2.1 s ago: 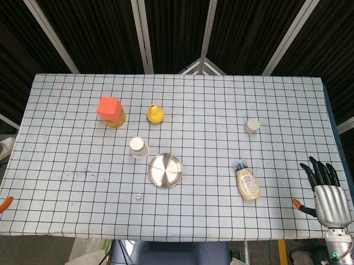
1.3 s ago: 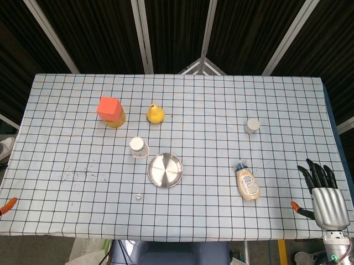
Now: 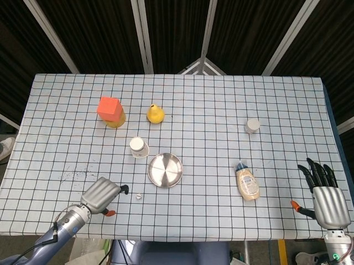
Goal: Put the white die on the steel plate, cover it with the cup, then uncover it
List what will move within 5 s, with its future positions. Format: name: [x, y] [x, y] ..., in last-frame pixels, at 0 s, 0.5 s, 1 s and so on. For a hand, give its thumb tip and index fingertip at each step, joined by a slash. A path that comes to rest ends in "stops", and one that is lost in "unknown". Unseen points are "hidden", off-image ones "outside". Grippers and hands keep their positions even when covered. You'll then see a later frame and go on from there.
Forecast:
left robot hand: [115, 213]/[127, 193] [134, 212]/[144, 195] [138, 202]/[147, 187] [133, 206]/[143, 193] [134, 205]/[142, 194] [135, 203]/[141, 195] [137, 202]/[141, 195] [138, 201]/[141, 195] [142, 197]/[145, 191] [155, 183]/[158, 178] [163, 177]/[166, 172]
right robot hand: [291, 202]/[298, 165] [291, 202]/[298, 165] [292, 201]/[298, 166] [292, 201]/[298, 166] [292, 201]/[298, 166] [291, 202]/[298, 166] [292, 202]/[299, 166] [292, 201]/[300, 165] [292, 201]/[299, 165] [293, 200]/[300, 165] [296, 198]/[305, 163]

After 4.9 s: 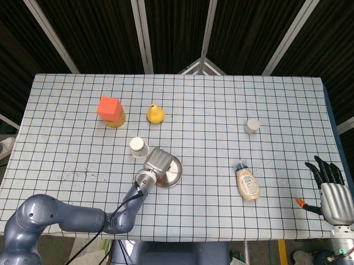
left robot hand: [162, 178]/[165, 172] [166, 175]/[171, 167] [156, 172]/[167, 148] [126, 155]/[132, 132] [129, 156]/[137, 132] [136, 158]/[145, 132] [140, 160]/[148, 134] [141, 157]/[149, 131] [138, 154]/[144, 128] [136, 154]/[144, 131] [136, 153]/[144, 132]

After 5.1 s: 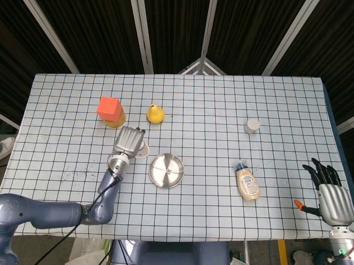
white paper cup: [139, 147] [143, 147] [156, 147] [172, 158] [172, 163] [168, 167] [169, 168] [171, 169] [164, 163] [170, 168] [168, 166]
left robot hand: [136, 153]/[144, 132] [138, 152]/[147, 132] [150, 151]/[158, 132] [166, 162]/[175, 143] [166, 167]/[178, 147] [164, 171]/[175, 151] [164, 172]/[176, 154] [167, 172]/[180, 157] [160, 167]/[175, 149] [165, 171]/[179, 155] [164, 170]/[178, 154]

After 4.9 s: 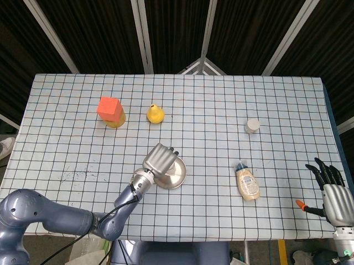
round steel plate: [169, 172] [171, 173] [173, 175] [175, 178] stops
white paper cup: [167, 165] [173, 168] [177, 176] [176, 174] [171, 169] [174, 169] [174, 169] [178, 170] [163, 156] [126, 147] [124, 146]
left robot hand: [163, 169]/[178, 153] [168, 172]/[181, 157] [173, 181]/[183, 165] [173, 180]/[181, 164] [168, 176]/[179, 157] [170, 176]/[181, 158] [170, 176]/[183, 160] [173, 174]/[186, 158] [159, 163]/[169, 144] [123, 155]/[131, 134] [123, 157]/[131, 132]

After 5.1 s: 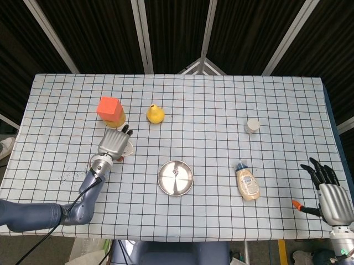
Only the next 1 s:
left robot hand: [123, 158]/[132, 132] [129, 151]/[138, 118] [85, 173]/[91, 143]

